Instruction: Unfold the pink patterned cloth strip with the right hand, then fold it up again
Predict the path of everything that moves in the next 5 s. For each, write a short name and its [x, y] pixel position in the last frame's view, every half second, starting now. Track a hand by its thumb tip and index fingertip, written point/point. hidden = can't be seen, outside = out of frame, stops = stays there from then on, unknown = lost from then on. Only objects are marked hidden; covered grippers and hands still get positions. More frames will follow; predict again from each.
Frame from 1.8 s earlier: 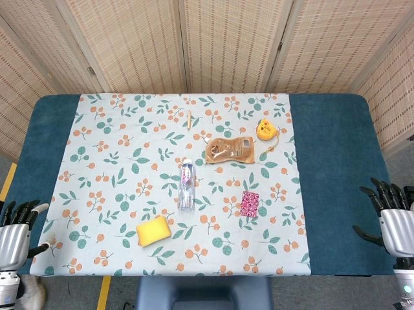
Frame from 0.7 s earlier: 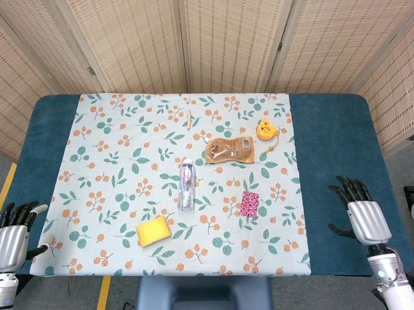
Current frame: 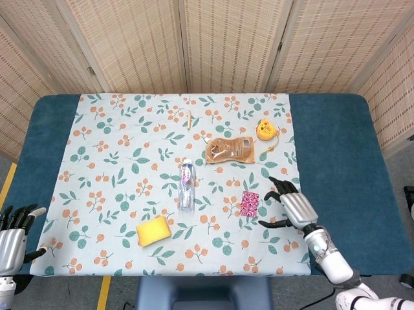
pink patterned cloth strip: [250, 204] [250, 204] [250, 204] [254, 205] [261, 205] [261, 205] [261, 205] [262, 205] [265, 206] stops
right robot hand: [258, 222]/[265, 199] [247, 222]/[254, 201] [240, 223]/[247, 202] [250, 224]/[257, 204] [270, 224]/[279, 205] [247, 225]/[254, 205] [249, 223]/[257, 204] [256, 225]/[265, 206] [265, 225]/[274, 206] [276, 224]/[286, 206] [274, 222]/[284, 205]

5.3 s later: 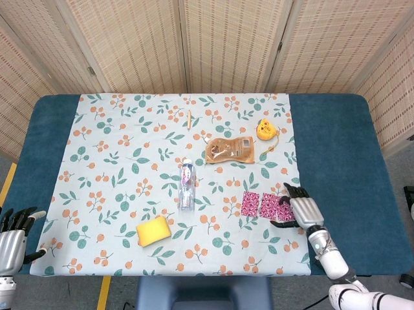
pink patterned cloth strip: [268, 206] [269, 207] [269, 207] [269, 207] [269, 207] [269, 207] [269, 207] [272, 206] [278, 207] stops
right robot hand: [270, 222]/[280, 204] [278, 222]/[287, 204] [267, 221]/[273, 199] [253, 218]/[259, 192] [247, 217]/[252, 190] [246, 218]/[250, 191] [247, 218]/[251, 192] [257, 217]/[257, 191] [278, 221]/[276, 195] [286, 223]/[283, 197] [288, 223]/[283, 196]

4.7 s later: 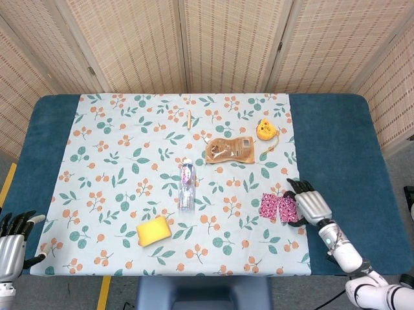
pink patterned cloth strip: [279, 208] [279, 208] [279, 208] [279, 208] [279, 208] [279, 208] [279, 208] [276, 208] [279, 208] [288, 209] [287, 209]
right robot hand: [288, 223]/[284, 196] [288, 223]/[283, 195] [287, 223]/[283, 195] [280, 222]/[278, 193] [269, 220]/[268, 192] [265, 219]/[266, 191] [266, 219]/[266, 193] [264, 219]/[264, 194] [270, 220]/[267, 194] [289, 221]/[285, 196] [287, 221]/[282, 195]

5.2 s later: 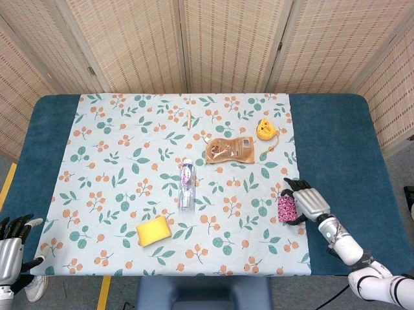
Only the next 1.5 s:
right robot hand: [286, 222]/[281, 195] [289, 223]/[282, 195] [289, 222]/[281, 194] [306, 215]/[299, 184]

